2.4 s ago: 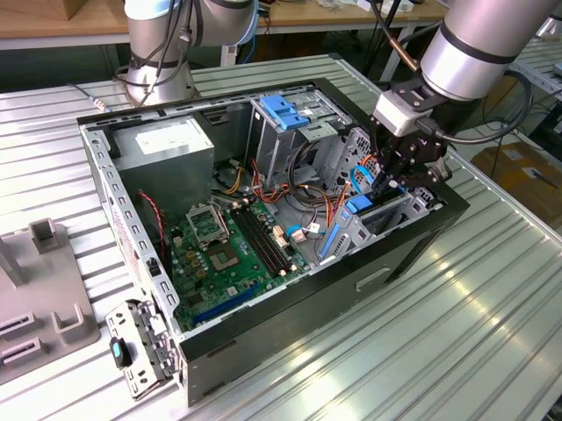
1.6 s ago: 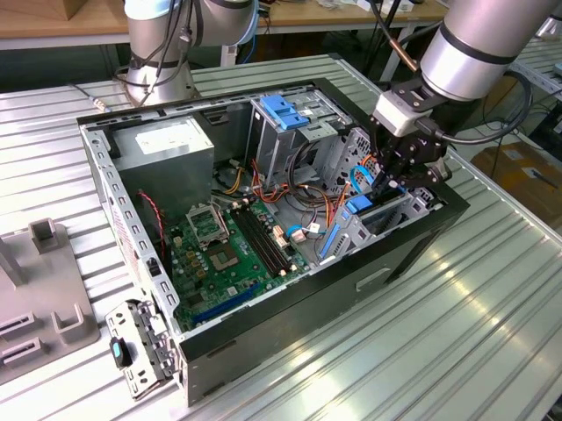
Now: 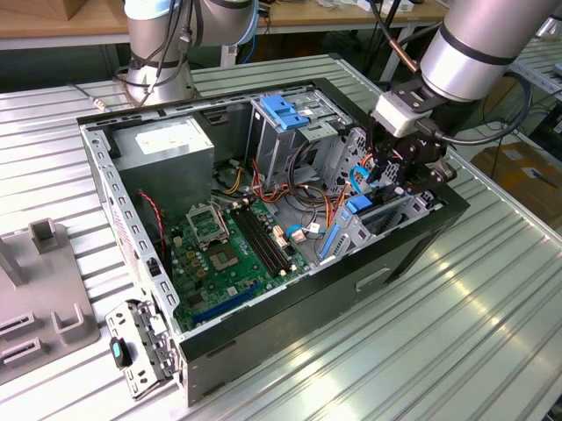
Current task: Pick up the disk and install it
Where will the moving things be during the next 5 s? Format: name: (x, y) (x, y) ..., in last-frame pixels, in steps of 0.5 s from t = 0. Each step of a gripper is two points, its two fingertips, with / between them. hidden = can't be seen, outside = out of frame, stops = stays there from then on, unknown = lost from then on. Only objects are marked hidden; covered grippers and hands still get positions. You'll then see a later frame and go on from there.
gripper: (376, 178)/(391, 194) (379, 175)/(394, 190) (383, 170)/(399, 186) (385, 170)/(401, 185) (385, 170)/(401, 185) (385, 170)/(401, 185) (387, 169)/(403, 185) (389, 168)/(405, 184) (392, 167)/(408, 183) (395, 166)/(411, 181) (401, 164)/(417, 178)

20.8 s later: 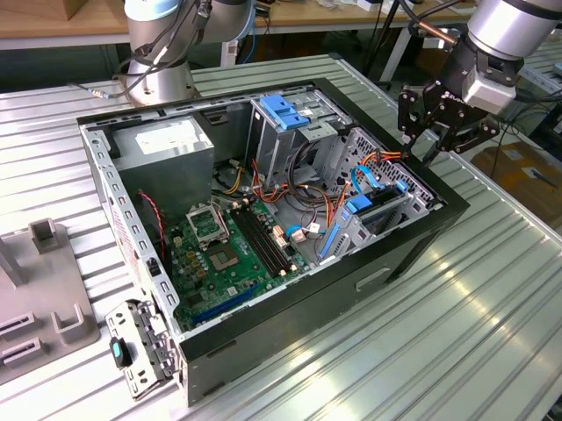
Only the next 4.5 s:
gripper: (406, 152)/(426, 159) (406, 152)/(426, 159) (406, 152)/(426, 159) (404, 152)/(424, 158) (404, 149)/(424, 155) (403, 144)/(423, 150) stops

